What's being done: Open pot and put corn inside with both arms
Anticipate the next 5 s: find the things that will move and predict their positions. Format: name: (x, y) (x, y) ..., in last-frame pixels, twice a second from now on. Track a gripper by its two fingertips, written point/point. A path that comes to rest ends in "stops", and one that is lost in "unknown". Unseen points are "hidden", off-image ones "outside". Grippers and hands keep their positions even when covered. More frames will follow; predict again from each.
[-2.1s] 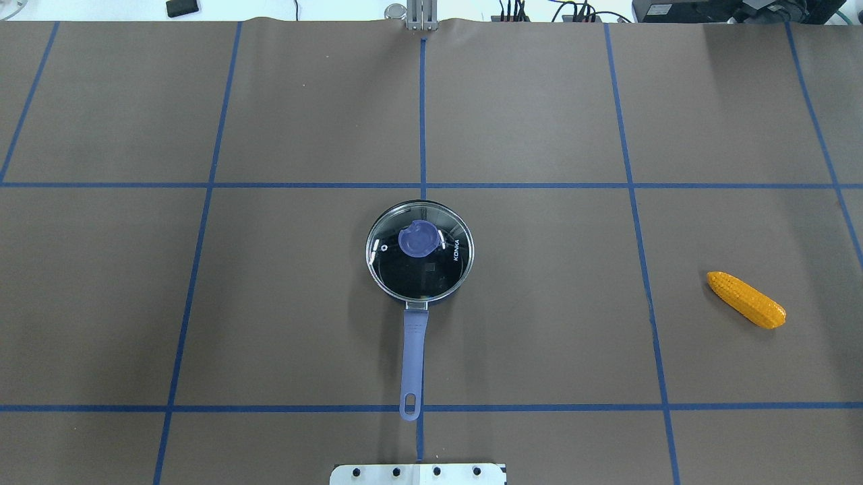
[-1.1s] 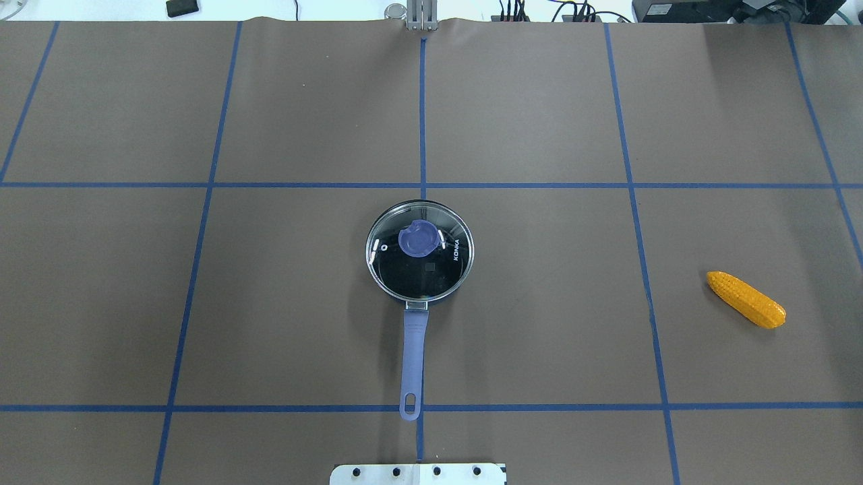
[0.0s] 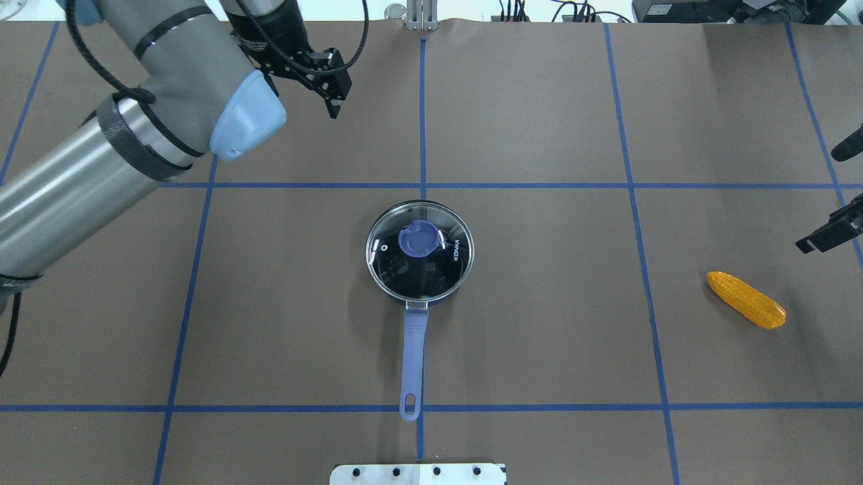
glass lid with blue knob: (419, 251) (419, 251) (419, 251) (419, 251) (419, 251) (419, 251) (419, 251) (419, 251) (416, 248) (402, 233) (362, 200)
robot's left gripper: (278, 103)/(334, 115) (346, 133)/(399, 152) (373, 164)/(424, 184) (384, 193)/(435, 213) (390, 219)/(439, 239) (391, 230)/(440, 251) (397, 235)/(443, 252) (403, 239)/(438, 251) (396, 241)/(432, 253) (383, 218)/(420, 230) (341, 187)/(376, 198)
robot's right gripper: (802, 247)/(833, 220) (770, 269)/(798, 240) (750, 283)/(778, 254) (743, 291)/(770, 261) (740, 299)/(765, 268) (738, 302)/(764, 270) (738, 302)/(764, 271) (738, 303)/(763, 272) (734, 311)/(759, 279) (734, 317)/(757, 287) (733, 313)/(744, 297)

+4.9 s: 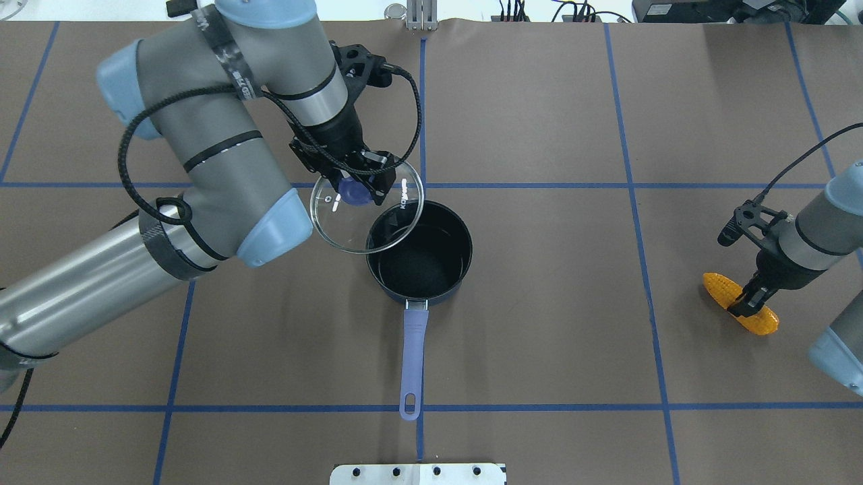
glass lid with blue knob: (367, 202) (315, 183) (254, 177) (195, 185) (141, 193) (128, 204) (120, 210) stops
yellow corn cob: (740, 303) (738, 290) (676, 234) (588, 228) (497, 239) (457, 251) (446, 253) (439, 259) (433, 259) stops
robot's left gripper: (346, 190)/(381, 201) (295, 168)/(327, 180) (233, 162)/(263, 177) (173, 170)/(198, 188) (121, 178)/(143, 197) (107, 190)/(126, 208) (100, 196)/(120, 215) (98, 195)/(122, 217) (93, 183)/(121, 208) (77, 162)/(108, 185) (48, 132)/(83, 153)
robot's right gripper: (732, 315)/(746, 296) (734, 302)/(744, 290) (670, 247)/(682, 235) (579, 237)/(596, 227) (487, 247)/(507, 240) (443, 259)/(464, 253) (431, 261)/(452, 256) (427, 263)/(447, 258) (421, 277)/(443, 271) (411, 254)/(466, 244) (493, 187)/(548, 183)

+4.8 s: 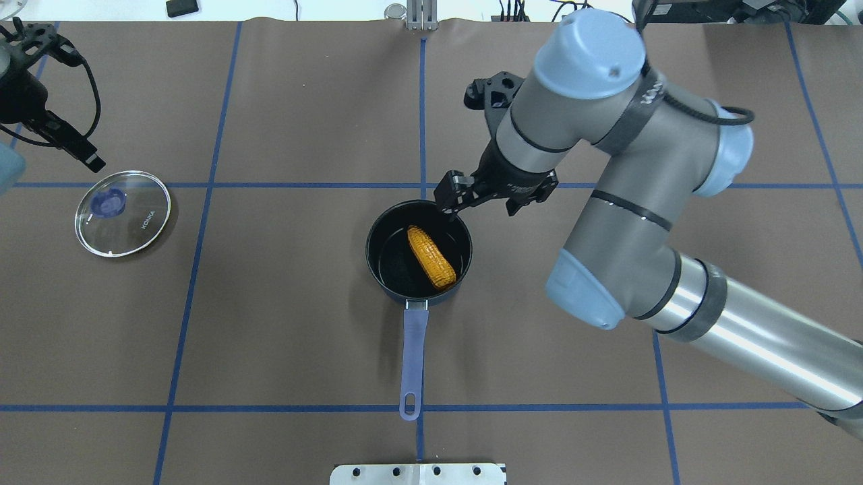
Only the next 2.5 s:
robot's left gripper: (64, 145)/(98, 167) (8, 109)/(45, 131) outside outside outside outside
robot's right gripper: (453, 216)/(509, 210) (577, 145)/(632, 143) (724, 109)/(781, 103) (816, 86)/outside outside outside

